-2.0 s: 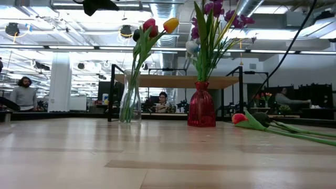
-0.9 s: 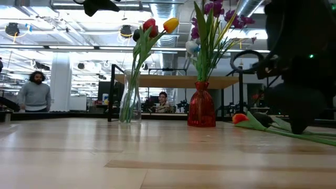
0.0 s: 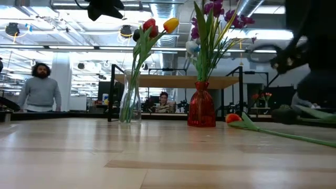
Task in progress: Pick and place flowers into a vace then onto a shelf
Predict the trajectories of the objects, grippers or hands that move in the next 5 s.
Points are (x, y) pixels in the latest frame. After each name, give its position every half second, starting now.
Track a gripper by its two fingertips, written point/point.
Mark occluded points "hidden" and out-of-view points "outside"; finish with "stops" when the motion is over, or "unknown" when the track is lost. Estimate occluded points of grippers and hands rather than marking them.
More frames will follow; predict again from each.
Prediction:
dark tulip: (304, 115) (284, 81) (257, 19) hidden hidden hidden hidden (176, 4) hidden hidden hidden
robot's left gripper: (122, 17)/(123, 9) (122, 16)/(123, 9) outside outside outside outside outside outside outside outside outside
robot's right gripper: outside (334, 82)/(333, 82) outside outside outside outside outside outside outside outside outside

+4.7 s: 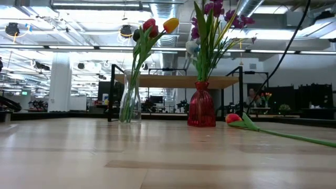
dark tulip: hidden (125, 12) (124, 25) (125, 42) (129, 49) (136, 55) stops
orange-red tulip: (269, 130) (269, 130) (269, 130) (269, 130) (269, 130) (269, 130) (269, 130) (269, 130) (269, 130) (268, 130) (262, 128)
robot's left gripper: outside outside outside outside outside (124, 4)/(124, 3) outside outside stops
robot's right gripper: outside outside outside outside outside outside outside (252, 85)/(268, 84) (248, 126)/(264, 123) (249, 138)/(264, 136) (265, 141)/(266, 141)

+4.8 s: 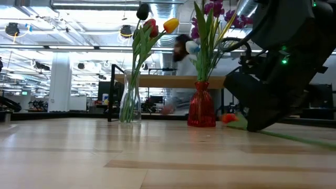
orange-red tulip: (266, 131) (255, 123) (243, 115) (234, 108) hidden hidden hidden (173, 18) (170, 27) hidden hidden
robot's right gripper: (258, 140)/(263, 139) (273, 142)/(273, 142) (296, 142)/(296, 142) (225, 91)/(225, 91) outside outside outside outside outside outside outside

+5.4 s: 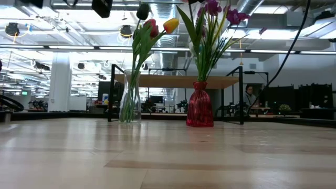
orange-red tulip: hidden hidden (122, 32) (123, 39) (122, 40) (122, 40) (126, 49) (130, 54) (133, 53) stops
robot's left gripper: outside outside outside outside outside outside outside (112, 6)/outside outside outside outside
robot's right gripper: outside outside outside outside/(138, 0) outside/(138, 0) outside/(138, 0) outside/(139, 1) outside/(142, 7) (154, 19)/(176, 42) (230, 26)/(247, 42) (242, 74)/(255, 84)

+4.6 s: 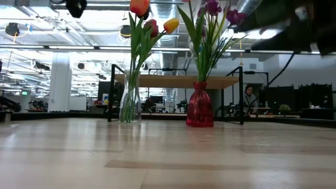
robot's right gripper: (235, 31)/(251, 47) (239, 76)/(253, 85) (217, 95)/(233, 97) (230, 85)/(244, 87) (278, 80)/(281, 89) (211, 83)/(225, 81) (210, 101)/(201, 96) outside/(253, 5) (214, 61)/(211, 73) (204, 78)/(211, 86) (199, 88)/(210, 92)

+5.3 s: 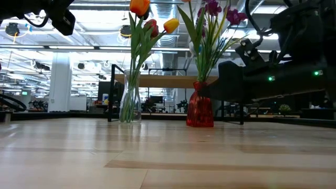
red glass vase: (200, 106) (200, 106) (199, 106) (198, 106) (199, 106) (200, 106) (202, 106) (202, 105) (202, 105) (203, 90) (205, 70)
robot's right gripper: (199, 94)/(210, 96) (201, 92)/(214, 94) (193, 87)/(207, 89) (190, 87)/(204, 88) (190, 90)/(205, 90) (191, 90)/(205, 91) (194, 90)/(202, 91) (193, 90)/(202, 91) (194, 89)/(201, 91) (194, 83)/(201, 85) (197, 54)/(204, 58)

